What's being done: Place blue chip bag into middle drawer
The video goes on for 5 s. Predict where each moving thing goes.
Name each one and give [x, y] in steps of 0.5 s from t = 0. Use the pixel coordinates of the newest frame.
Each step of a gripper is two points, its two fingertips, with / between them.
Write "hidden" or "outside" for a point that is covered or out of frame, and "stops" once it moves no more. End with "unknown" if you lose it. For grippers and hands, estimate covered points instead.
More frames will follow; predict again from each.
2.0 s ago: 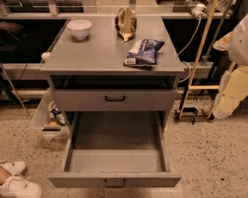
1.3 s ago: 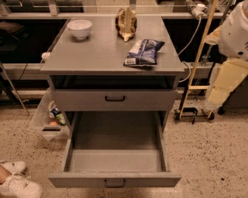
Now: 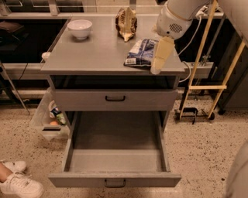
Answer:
blue chip bag: [143, 53] [143, 53] [143, 53] [143, 53] [143, 52] [142, 51] [142, 51] [143, 49] [151, 43] [153, 30] [153, 34]
robot gripper: [155, 73]/[152, 29] [151, 70]/[151, 31] [148, 66]/[151, 33] [146, 63]/[150, 36] [146, 61]/[149, 40] [146, 58]/[149, 44] [146, 56]/[148, 48] [147, 53]/[149, 45] [156, 47]/[158, 38] [162, 38]/[164, 27] [162, 43]/[165, 30]

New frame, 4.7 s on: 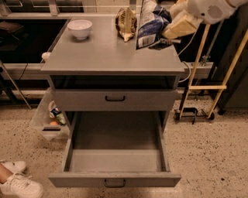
blue chip bag: [154, 26] [153, 39] [151, 52] [158, 83] [164, 113] [165, 136] [159, 144] [149, 151] [136, 160] [129, 159] [132, 155]
robot gripper: [164, 35]/[167, 23] [162, 47]/[164, 34] [160, 58]/[162, 45] [165, 88]/[168, 79] [171, 119]/[174, 112] [169, 143]/[172, 136] [163, 149]/[165, 144] [153, 156]/[155, 150] [140, 163]/[142, 157] [133, 161]/[135, 155] [135, 158]/[138, 152]

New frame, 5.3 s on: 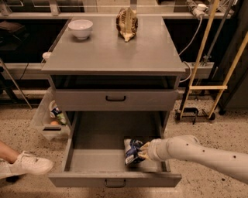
blue chip bag: [134, 151] [135, 148] [135, 147] [135, 151] [137, 155] stops
robot gripper: [138, 154]/[140, 149] [138, 151]/[140, 145] [138, 150]/[140, 144] [137, 153]/[140, 142] [136, 161]/[144, 135] [136, 164]/[148, 128] [138, 155]/[152, 118] [138, 148]/[157, 108] [138, 143]/[160, 101] [141, 134]/[167, 91] [150, 115]/[183, 70]

